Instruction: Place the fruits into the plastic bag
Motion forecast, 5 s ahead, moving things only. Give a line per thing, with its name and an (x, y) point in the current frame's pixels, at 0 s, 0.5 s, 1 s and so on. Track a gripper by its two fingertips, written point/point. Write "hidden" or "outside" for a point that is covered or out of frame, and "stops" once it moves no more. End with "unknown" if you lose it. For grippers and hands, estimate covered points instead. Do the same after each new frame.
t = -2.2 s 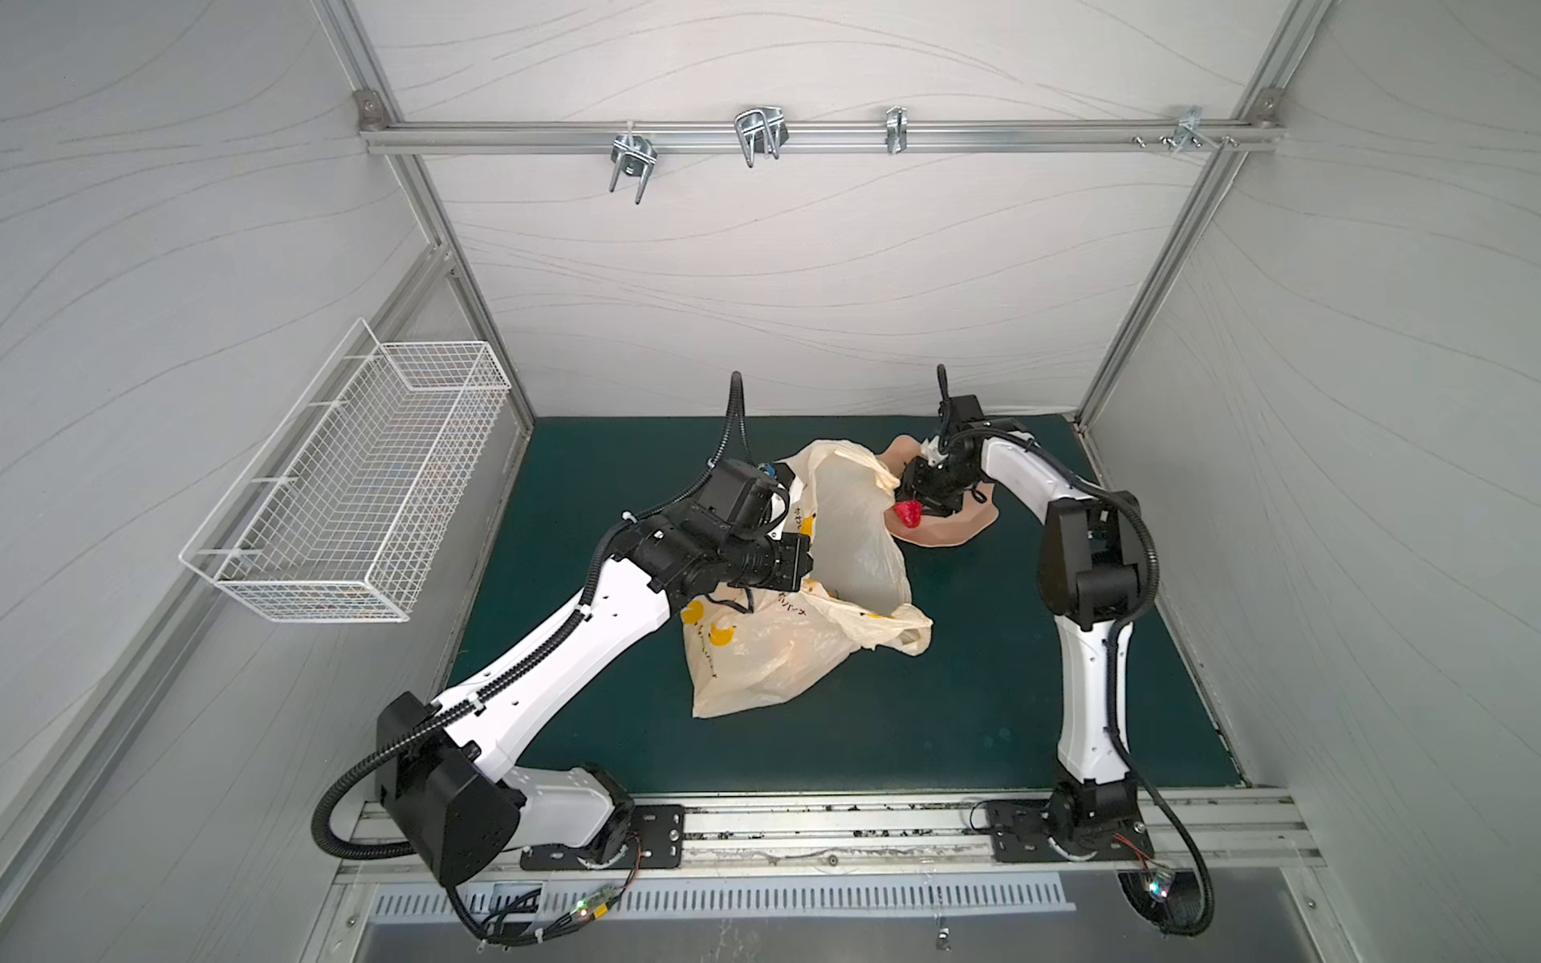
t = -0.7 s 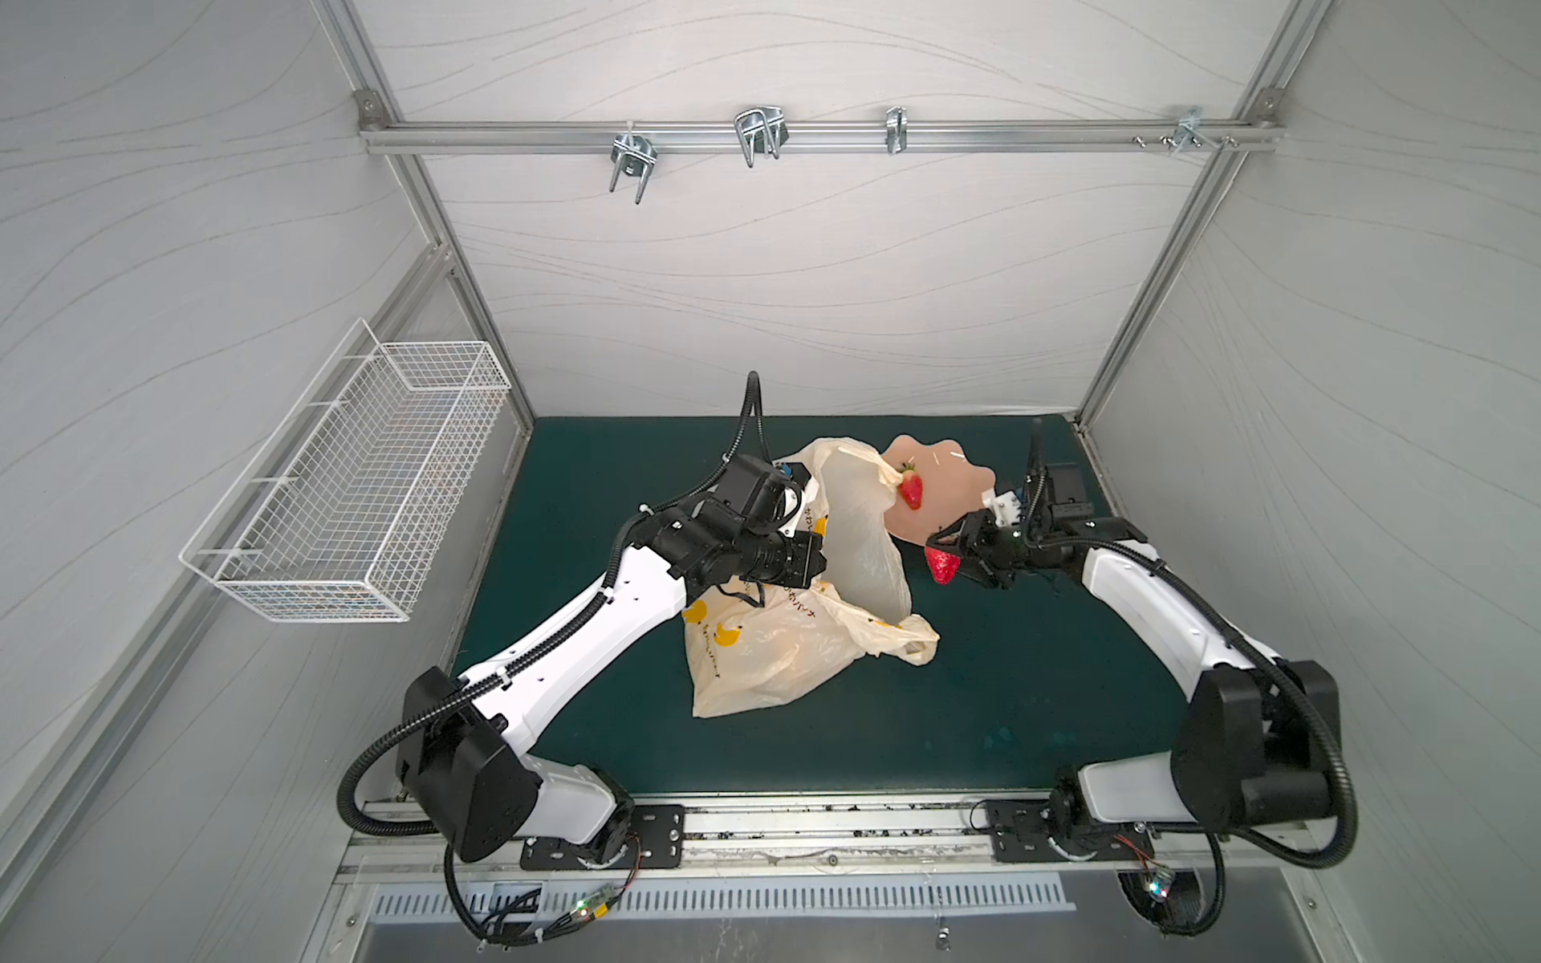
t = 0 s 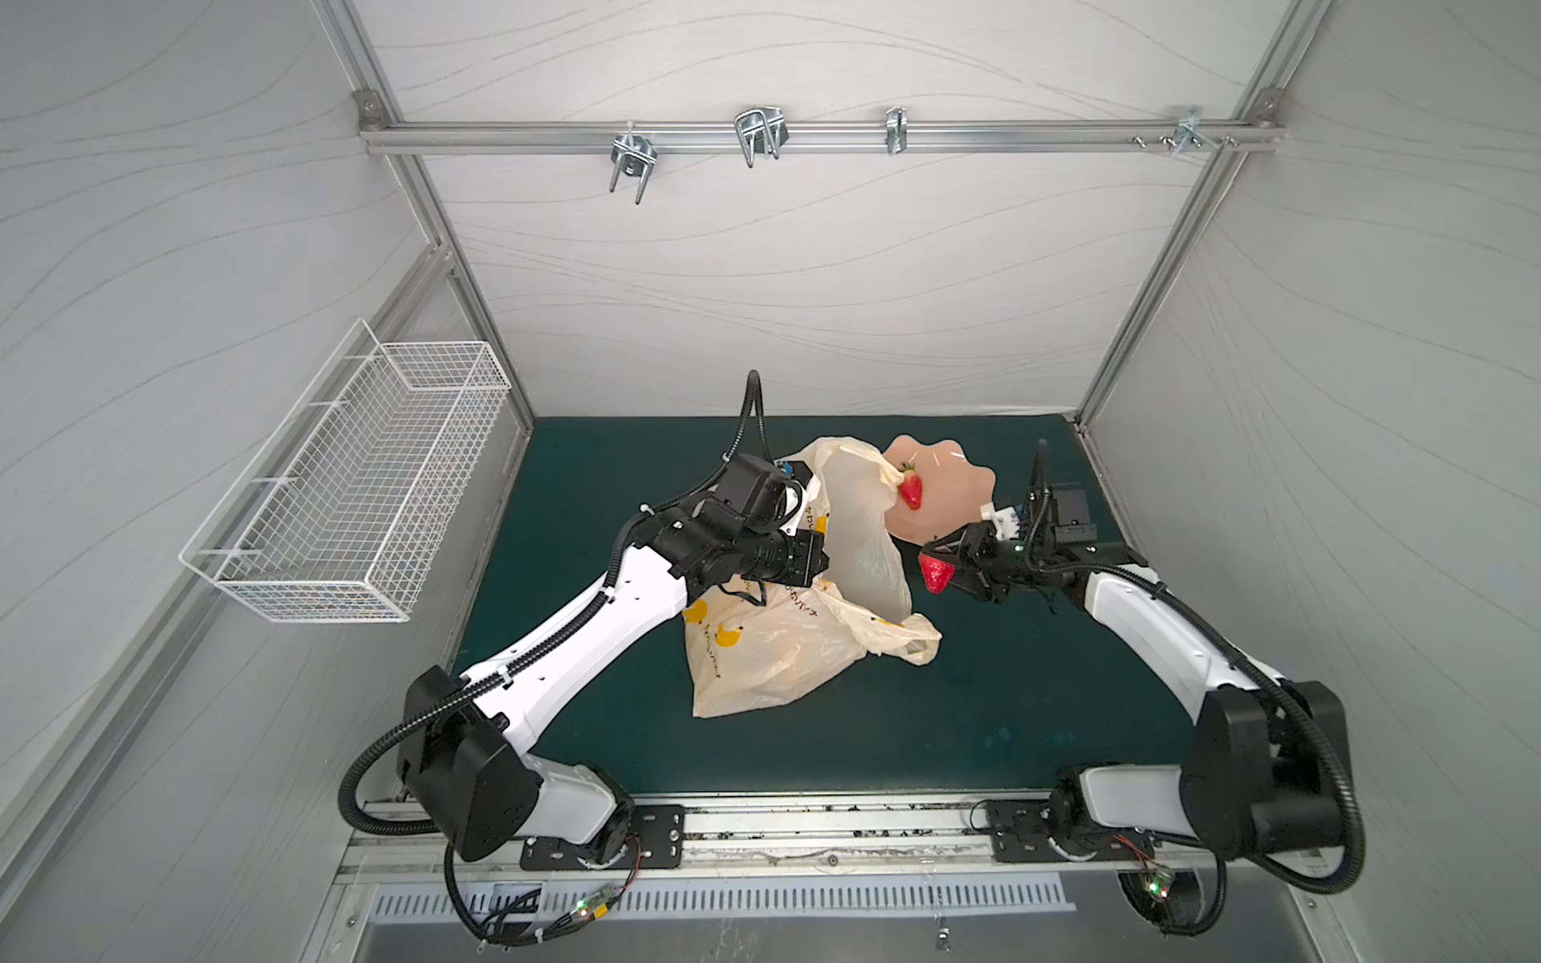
large red strawberry: (934, 571) (902, 573) (851, 580) hidden hidden hidden hidden hidden hidden hidden hidden
robot's right gripper: (925, 551)/(937, 572) (895, 551)/(907, 572) (837, 560)/(852, 579) (782, 589)/(799, 604) (758, 614)/(778, 628) (750, 610)/(782, 633) (751, 602)/(791, 628) (781, 586)/(820, 613) (788, 580)/(824, 608) (783, 539)/(817, 568) (798, 544)/(832, 573)

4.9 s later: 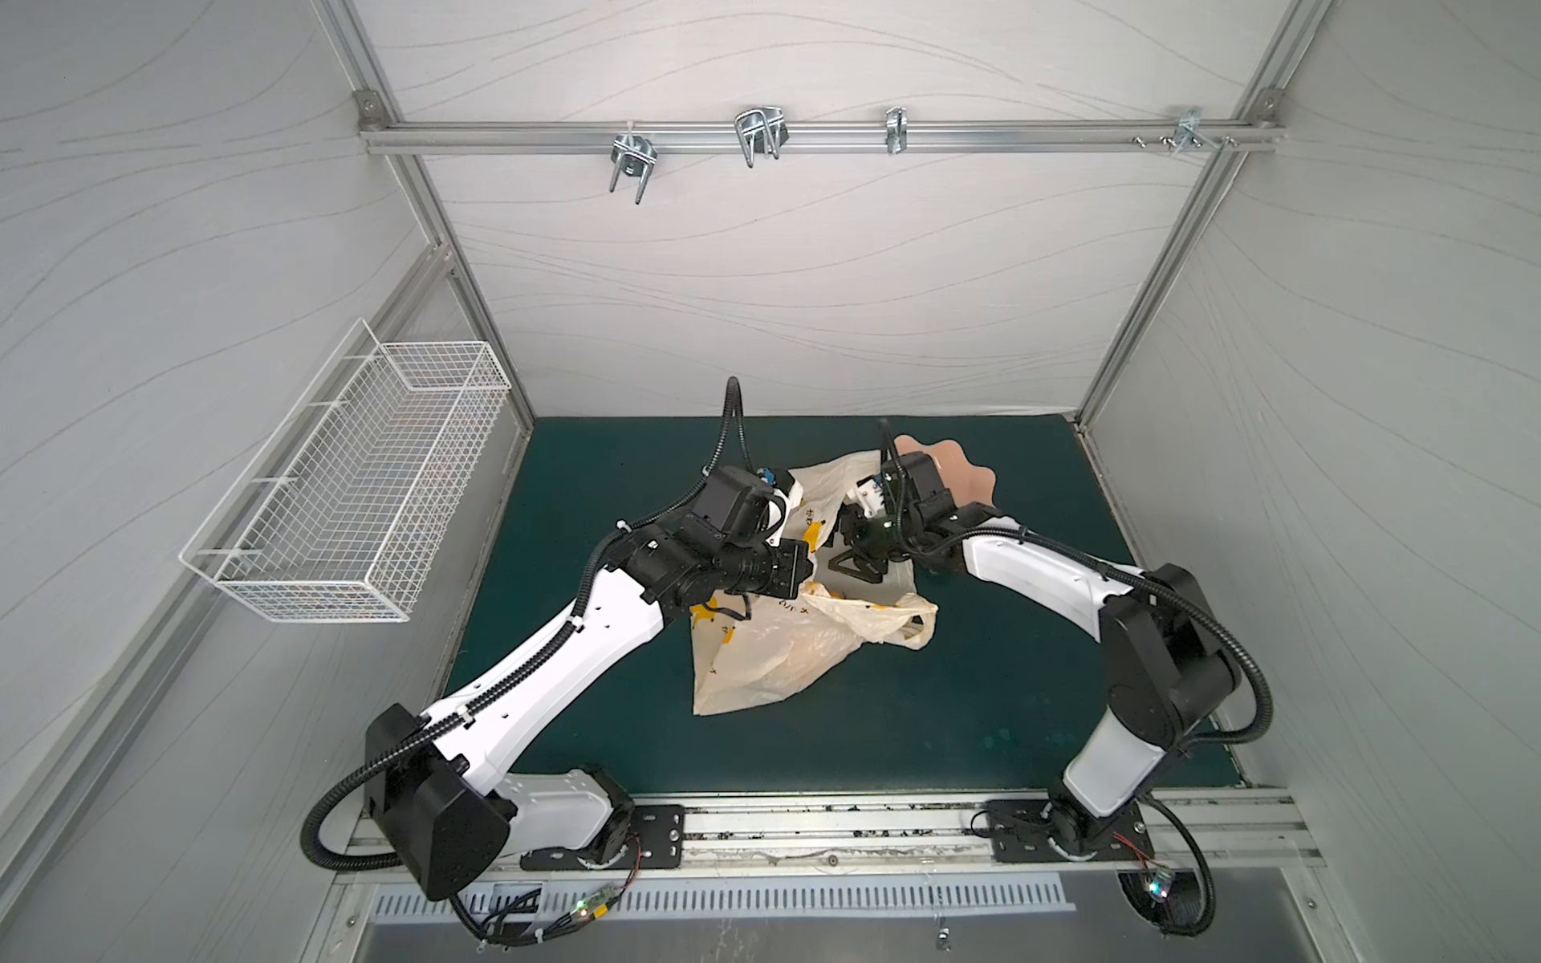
robot's right gripper: (794, 536)/(827, 565) (818, 574)/(852, 603) (832, 582)/(866, 611) (878, 561)/(911, 594) (931, 543)/(964, 578) (952, 523)/(993, 545) (953, 502)/(994, 518) (937, 485)/(972, 498) (919, 484)/(951, 496) (892, 482)/(923, 492) (900, 490)/(927, 497)

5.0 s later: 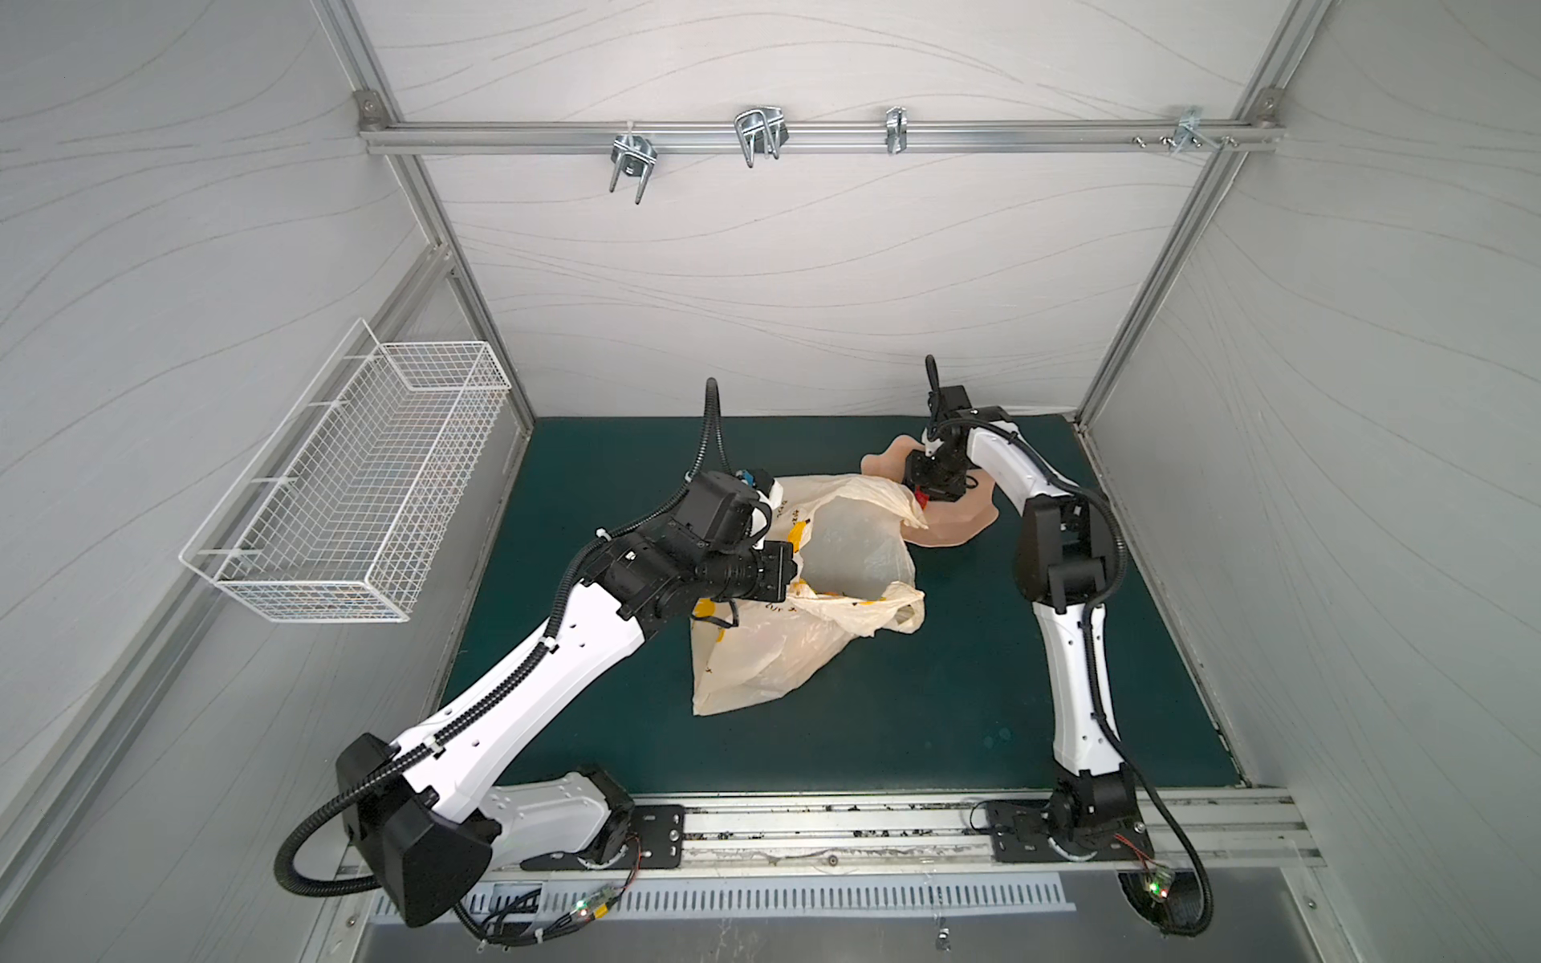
red strawberry with green top: (920, 494) (925, 496) (930, 501) (942, 517) (953, 569) (946, 580) (905, 579) (863, 578) (835, 580) (841, 589) (843, 595)
robot's right gripper: (901, 490)/(927, 497) (907, 496)/(926, 500) (918, 491)/(936, 495) (932, 509)/(950, 516) (942, 564)/(958, 576) (937, 569)/(948, 585) (921, 557)/(929, 574) (869, 572)/(879, 587) (809, 594)/(821, 607) (795, 588)/(822, 613) (821, 575)/(854, 600)

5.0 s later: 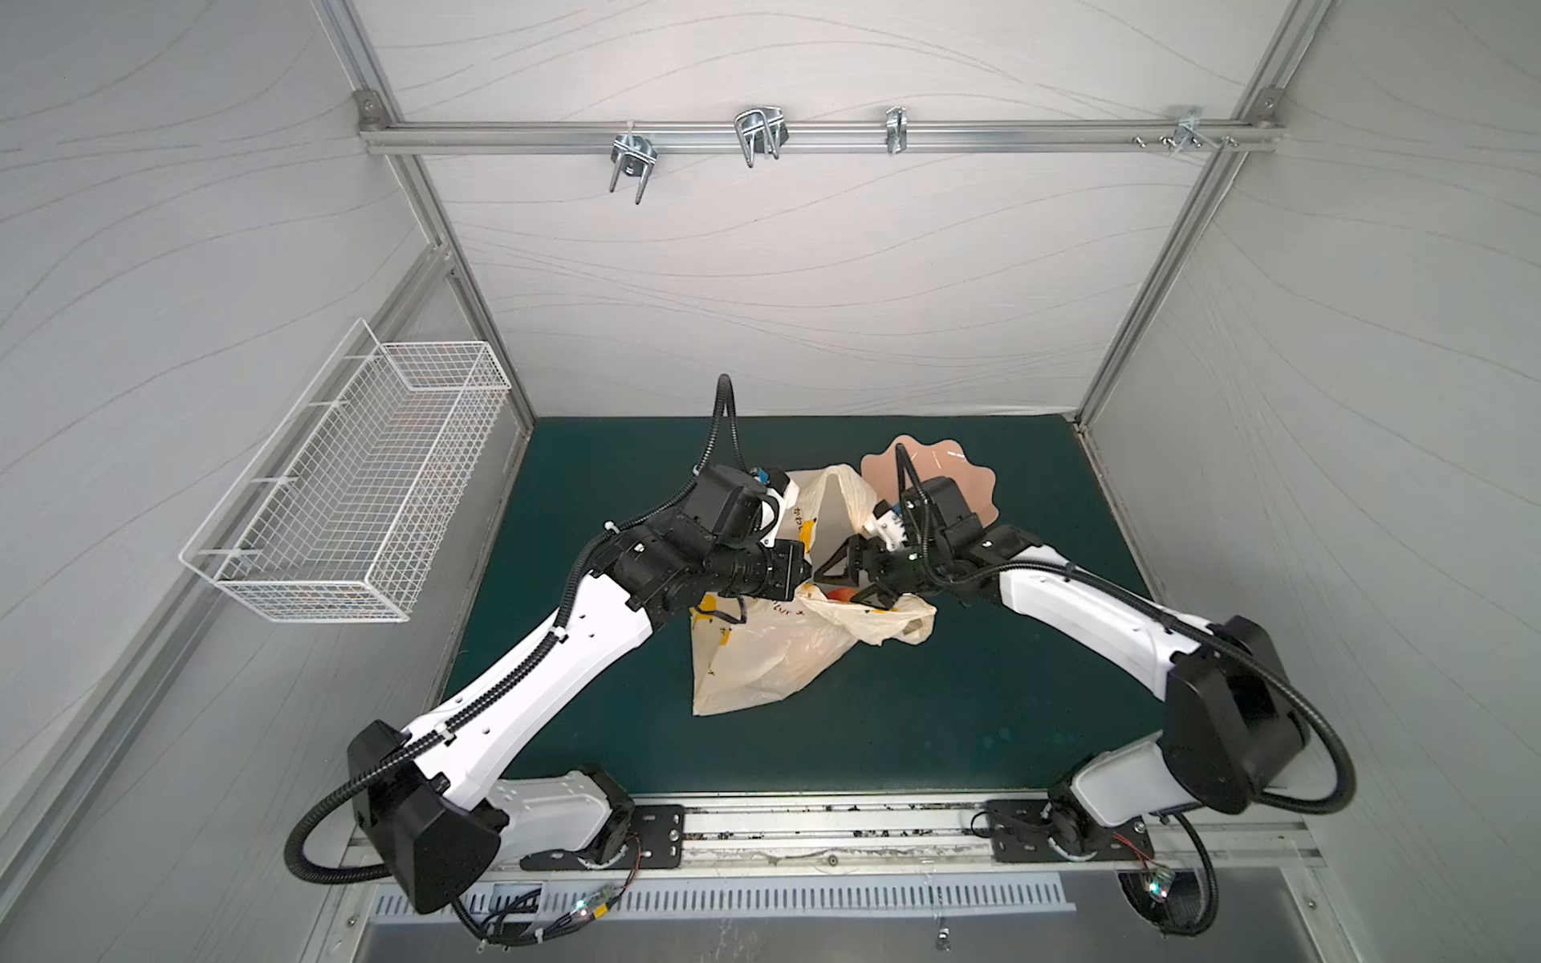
cream plastic bag with banana print: (802, 587) (805, 587) (807, 587) (806, 588) (805, 589) (804, 590) (805, 586) (807, 583) (807, 583) (818, 578) (839, 535)
robot's left gripper: (809, 571)/(810, 572) (809, 571)/(810, 571) (813, 571)/(814, 571) (814, 572)/(815, 572) (804, 570)/(816, 572) (832, 519)/(880, 553) (891, 604)/(920, 661) (904, 611)/(926, 665) (920, 637)/(920, 638) (875, 584)/(876, 585) (739, 488)/(740, 489)
robot's right gripper: (817, 578)/(850, 603) (872, 560)/(912, 578) (888, 566)/(938, 570) (872, 537)/(917, 527) (894, 509)/(895, 508) (887, 504)/(888, 503) (886, 504)/(887, 504) (885, 504)/(887, 504) (891, 502)/(892, 502) (905, 476)/(906, 476) (915, 412)/(916, 412)

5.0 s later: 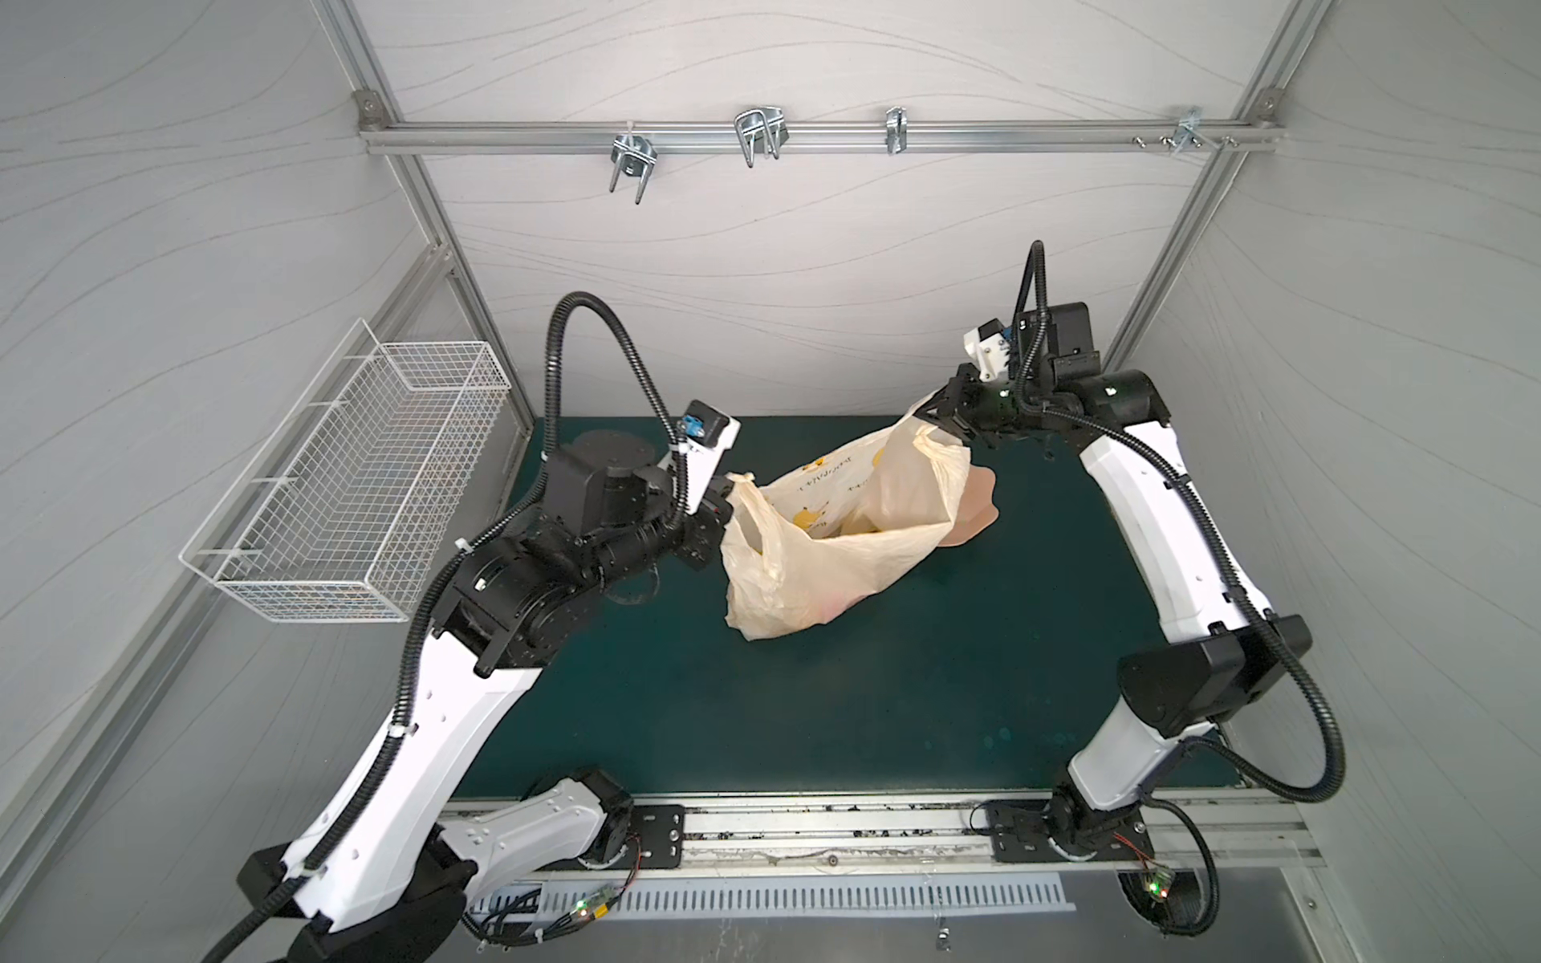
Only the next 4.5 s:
cream plastic bag with banana print: (840, 532) (828, 531) (821, 540) (825, 560) (824, 580) (826, 587) (825, 596) (824, 612) stops
yellow bananas: (845, 539) (833, 538) (819, 559) (823, 573) (833, 580) (833, 580) (833, 585) hidden hidden hidden
robot's left gripper: (730, 483)/(731, 484) (691, 441)/(692, 441) (707, 487)/(708, 488) (672, 480)/(718, 501) (632, 491)/(694, 499) (627, 503)/(696, 503) (529, 544)/(600, 524) (566, 594)/(625, 578) (603, 567)/(655, 559) (612, 547)/(666, 542)
robot's right gripper: (916, 411)/(917, 411) (919, 424)/(920, 425) (907, 448)/(908, 449) (894, 419)/(910, 461) (927, 435)/(951, 479) (1011, 483)/(1065, 510) (1033, 494)/(1097, 515) (1011, 556)/(1066, 574) (983, 543)/(1038, 544) (976, 540)/(1030, 543)

